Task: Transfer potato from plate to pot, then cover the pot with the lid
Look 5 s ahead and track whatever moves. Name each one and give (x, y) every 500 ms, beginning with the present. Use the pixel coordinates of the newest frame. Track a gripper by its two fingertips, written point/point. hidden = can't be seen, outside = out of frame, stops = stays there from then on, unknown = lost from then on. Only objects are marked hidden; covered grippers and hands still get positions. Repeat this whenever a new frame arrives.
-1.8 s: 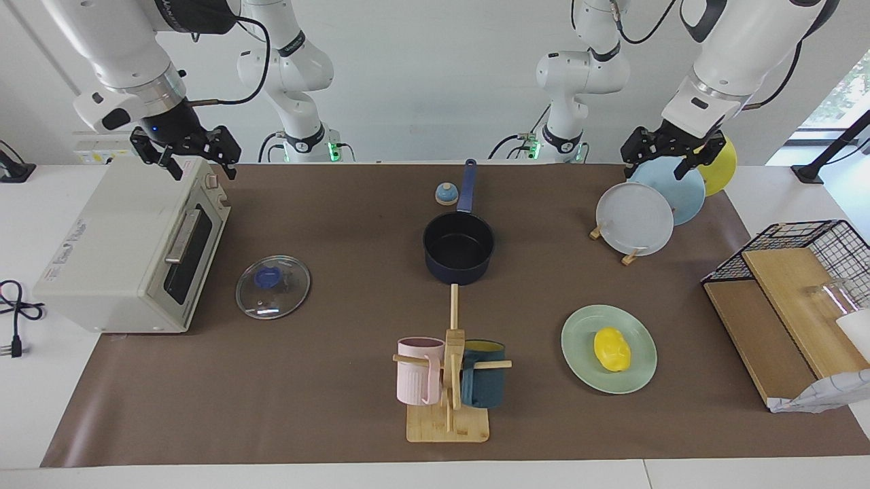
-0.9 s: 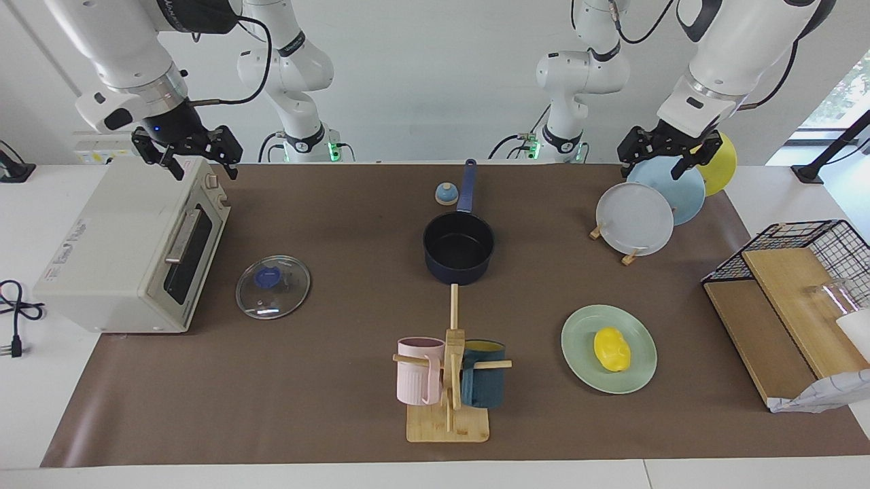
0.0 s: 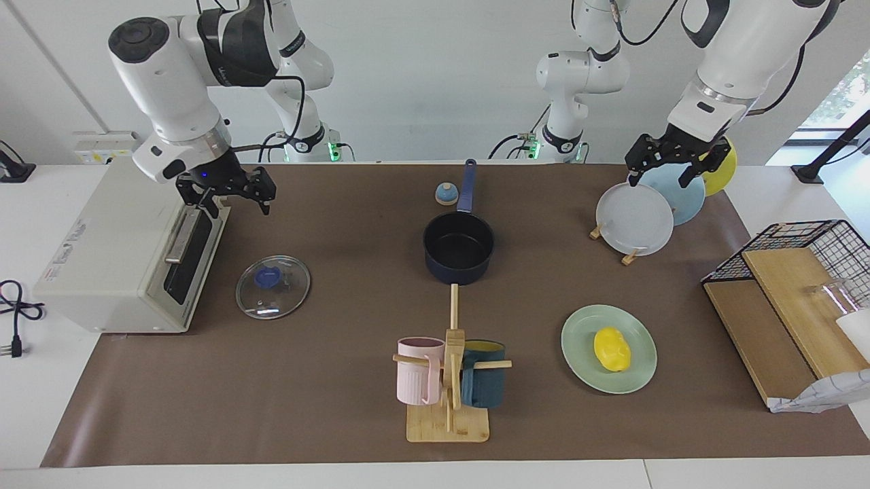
yellow potato: (612, 349) (612, 349) (612, 349) (612, 349) (612, 349) (612, 350) (610, 348) (582, 303) (512, 231) (462, 229) (461, 237)
glass lid with blue knob: (272, 287) (272, 287) (272, 287) (272, 287) (272, 287) (272, 287) (272, 287) (272, 287) (269, 281) (284, 265) (320, 254)
robot's left gripper: (636, 183)/(682, 183) (626, 234)/(671, 235) (614, 311)/(658, 311) (600, 348)/(642, 349) (601, 352)/(645, 355) (590, 351)/(631, 353) (597, 354)/(624, 355) (580, 316)/(609, 318) (490, 226)/(519, 227) (446, 233)/(471, 234) (446, 239)/(471, 240)
robot's right gripper: (219, 216)/(266, 213) (236, 257)/(280, 253) (242, 275)/(285, 270) (252, 289)/(292, 283) (253, 294)/(293, 285) (252, 291)/(291, 283) (256, 287)/(289, 279) (251, 285)/(280, 278) (256, 282)/(282, 275) (250, 259)/(280, 251) (316, 248)/(345, 240)

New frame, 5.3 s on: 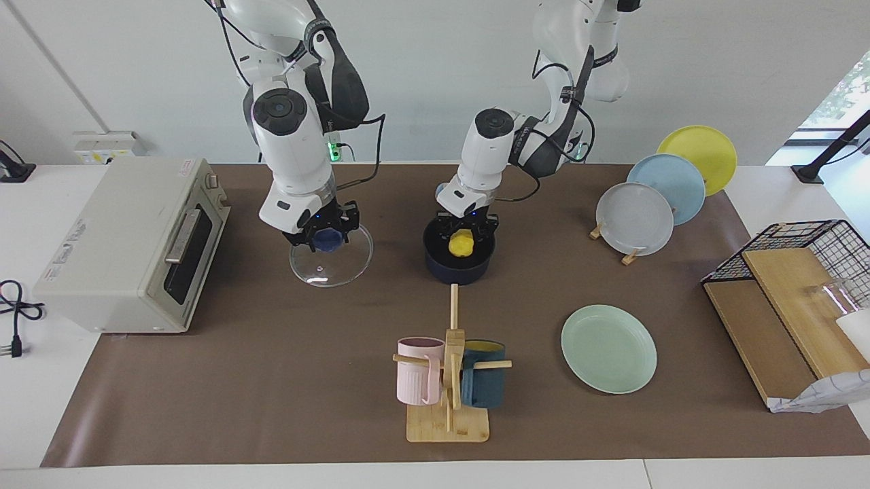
glass lid with blue knob: (330, 253) (332, 254) (332, 255) (341, 254) (384, 244) (437, 229) (452, 228) (457, 237) stops
robot's left gripper: (447, 245)/(471, 246) (446, 247)/(470, 249) (442, 246)/(467, 248) (450, 232)/(487, 235) (579, 207)/(626, 210) (613, 175)/(661, 178) (621, 173)/(669, 176) (629, 154)/(677, 156) (628, 158)/(675, 159) (630, 157)/(677, 158) (637, 159)/(684, 158)
robot's right gripper: (315, 249)/(344, 241) (315, 249)/(345, 242) (315, 250)/(345, 242) (316, 250)/(345, 242) (377, 236)/(405, 229) (424, 224)/(451, 219) (443, 222)/(468, 218) (446, 232)/(471, 227) stops

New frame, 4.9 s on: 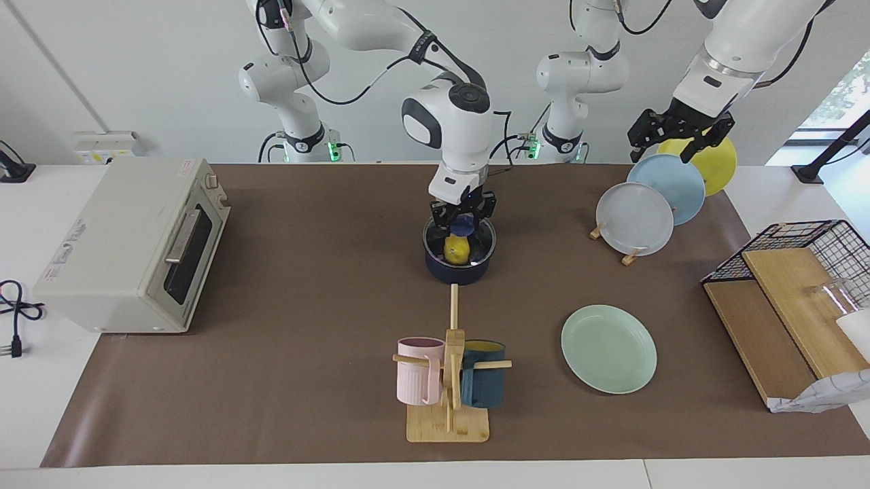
robot's left gripper: (638, 159)/(684, 158) (637, 159)/(684, 158) (638, 158)/(684, 158) (642, 152)/(689, 151) (650, 140)/(696, 137) (637, 157)/(681, 155) stops
robot's right gripper: (449, 234)/(474, 230) (444, 237)/(475, 231) (438, 236)/(476, 230) (360, 234)/(405, 229) (225, 197)/(275, 195) (209, 183)/(259, 182) (203, 185)/(252, 184) (188, 184)/(236, 186) (177, 183)/(226, 184) stops

